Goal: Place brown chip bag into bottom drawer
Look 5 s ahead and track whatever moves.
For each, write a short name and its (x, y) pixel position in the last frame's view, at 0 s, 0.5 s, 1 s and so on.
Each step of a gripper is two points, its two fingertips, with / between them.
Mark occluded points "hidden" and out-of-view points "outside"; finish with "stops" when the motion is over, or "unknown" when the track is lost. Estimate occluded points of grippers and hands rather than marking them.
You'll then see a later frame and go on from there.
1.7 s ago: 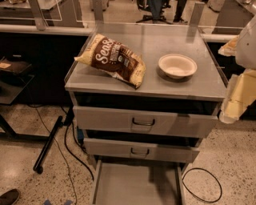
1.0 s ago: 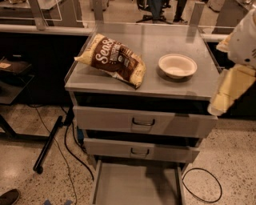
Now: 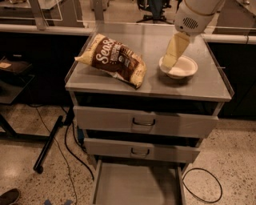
robot gripper: (164, 70)/(182, 30) (160, 68)/(179, 28) (147, 64)/(167, 27) (135, 63)/(153, 29) (130, 67)/(147, 35) (125, 71)/(141, 41) (123, 73)/(138, 44) (123, 73)/(138, 46) (126, 71)/(137, 52) (129, 68)/(136, 58) (131, 65)/(136, 60)

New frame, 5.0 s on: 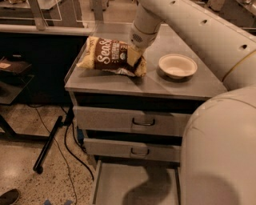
brown chip bag: (114, 56) (118, 54) (118, 51) (121, 57) (123, 64) (126, 72) (129, 79) (133, 93) (136, 113) (136, 129) (135, 147)
robot gripper: (131, 65)/(136, 60) (134, 57)/(138, 53) (134, 51)/(138, 48) (137, 55)/(141, 52) (141, 63)/(145, 59) (144, 72)/(148, 67) (148, 78)/(152, 74) (153, 93)/(156, 88) (155, 114)/(158, 109) (155, 130)/(158, 126) (154, 149)/(156, 144)

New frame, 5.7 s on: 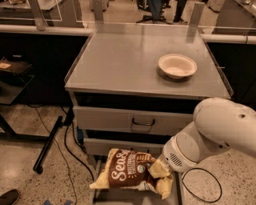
brown chip bag: (135, 171) (134, 174) (133, 177) (132, 181) (132, 186) (131, 191) (131, 192) (131, 192) (132, 192) (131, 192) (128, 186)
robot gripper: (152, 174)/(154, 169) (150, 177)/(152, 173) (148, 181)/(150, 176) (146, 185)/(148, 180) (145, 189)/(147, 185) (144, 195)/(145, 190) (143, 197)/(145, 192) (144, 196)/(145, 192) (144, 196)/(145, 192) (142, 196)/(144, 192) (139, 190)/(140, 186)

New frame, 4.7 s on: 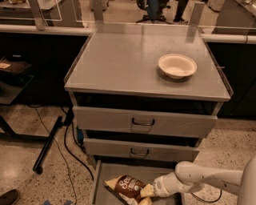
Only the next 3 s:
brown chip bag: (130, 191) (127, 186) (127, 184) (127, 185) (127, 185) (127, 186) (126, 187)
robot gripper: (141, 195)/(142, 191) (138, 190)/(140, 186) (137, 188)/(138, 184) (137, 189)/(139, 184) (137, 189)/(139, 185) (136, 190)/(139, 184) (130, 190)/(138, 182)

